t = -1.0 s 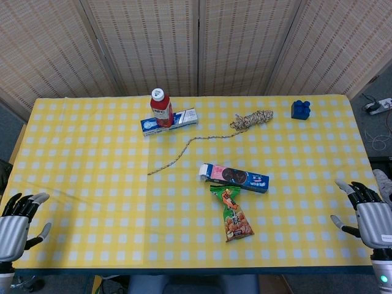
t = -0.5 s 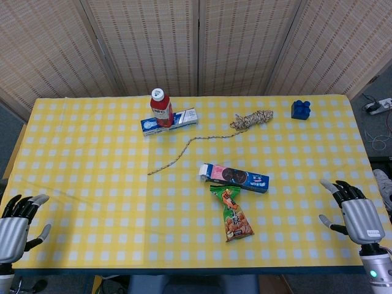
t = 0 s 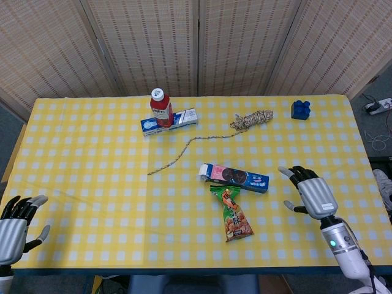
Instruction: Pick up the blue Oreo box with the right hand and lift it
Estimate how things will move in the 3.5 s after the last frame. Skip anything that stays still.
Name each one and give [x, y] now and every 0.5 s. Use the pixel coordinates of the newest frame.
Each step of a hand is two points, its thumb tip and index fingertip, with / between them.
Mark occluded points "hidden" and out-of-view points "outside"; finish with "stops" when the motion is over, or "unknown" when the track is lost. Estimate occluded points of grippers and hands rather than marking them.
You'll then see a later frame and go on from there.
blue Oreo box: [235, 178] [235, 178] [235, 178] [235, 177] [231, 172] [221, 148] [208, 148] [193, 166]
right robot hand: [285, 202]/[279, 168] [260, 195]/[252, 161] [255, 192]/[246, 159] [257, 190]/[253, 165] [256, 183]/[252, 161] [235, 160]/[228, 136] [221, 161]/[212, 137] [209, 175]/[201, 153]

